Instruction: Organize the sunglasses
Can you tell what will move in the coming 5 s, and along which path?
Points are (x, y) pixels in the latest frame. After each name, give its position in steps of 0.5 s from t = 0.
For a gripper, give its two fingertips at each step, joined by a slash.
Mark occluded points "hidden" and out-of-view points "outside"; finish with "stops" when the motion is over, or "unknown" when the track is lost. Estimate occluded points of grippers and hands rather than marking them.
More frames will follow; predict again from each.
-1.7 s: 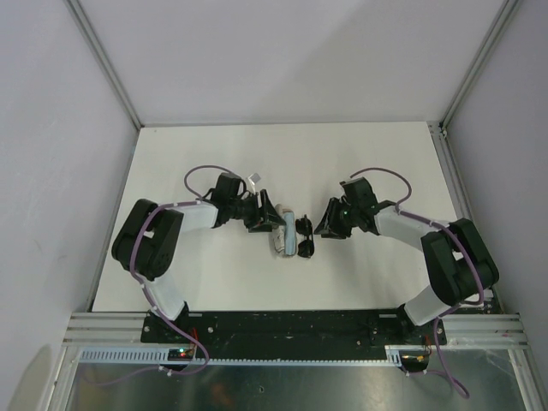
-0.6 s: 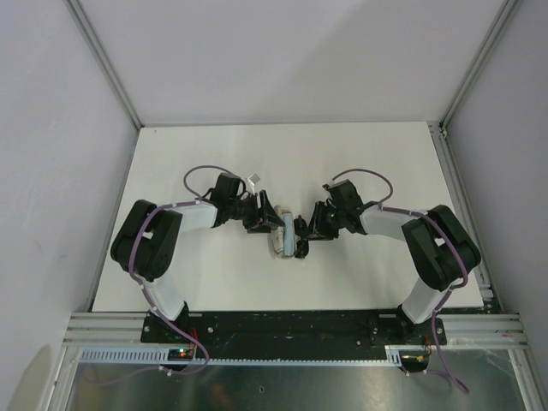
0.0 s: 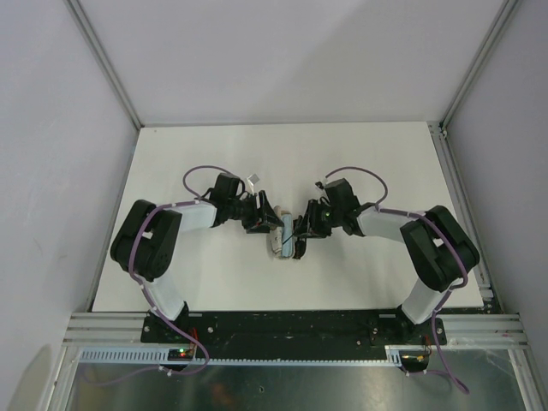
black sunglasses: (300, 237) (300, 237) (300, 237) (300, 237) (300, 237) (308, 235) (331, 228) (350, 223) hidden (366, 226) (366, 226)
robot's right gripper: (295, 234)/(299, 235) (302, 236)/(307, 238) (308, 230)/(316, 233) (298, 233)/(304, 236) (298, 236)/(301, 237) (298, 236)/(298, 236) (329, 220)/(329, 220) (351, 224)/(351, 224) (343, 230)/(350, 225) (341, 218)/(351, 215) (358, 219)/(374, 221)

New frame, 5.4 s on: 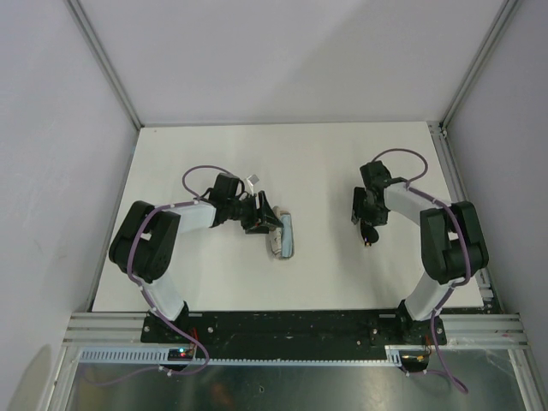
black sunglasses: (366, 226) (356, 228) (315, 236) (297, 234) (288, 233) stops
robot's right gripper: (357, 222)/(372, 224) (348, 226)/(357, 227) (310, 234)/(317, 235) (292, 230)/(298, 232) (285, 230)/(290, 233) (285, 230)/(291, 233) (286, 227)/(291, 230) (286, 227)/(291, 230) (285, 228)/(288, 230) (280, 230)/(282, 231) (281, 229)/(290, 233)

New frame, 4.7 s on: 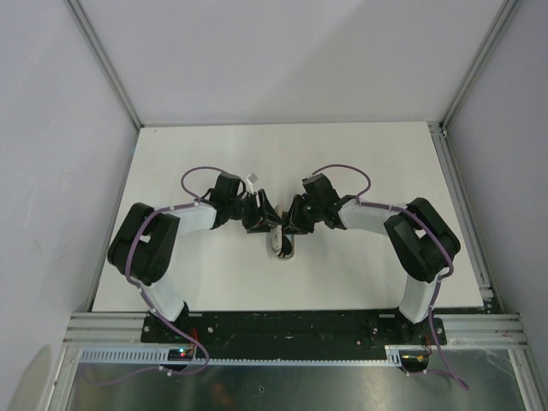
robot's left gripper: (273, 229)/(284, 223) (274, 230)/(284, 224) (274, 230)/(284, 224) (274, 230)/(284, 224) (274, 229)/(284, 224) (273, 228)/(284, 223) (268, 223)/(283, 221) (264, 216)/(289, 217) (248, 205)/(271, 206) (205, 208)/(232, 207) (195, 215)/(220, 214)
robot's right gripper: (279, 230)/(282, 232) (285, 226)/(295, 230) (286, 226)/(286, 226) (279, 231)/(279, 231) (280, 228)/(280, 228) (291, 219)/(291, 219) (316, 230)/(316, 230) (320, 230)/(321, 230) (326, 225)/(326, 225) (358, 192)/(384, 194) (393, 202)/(421, 211)

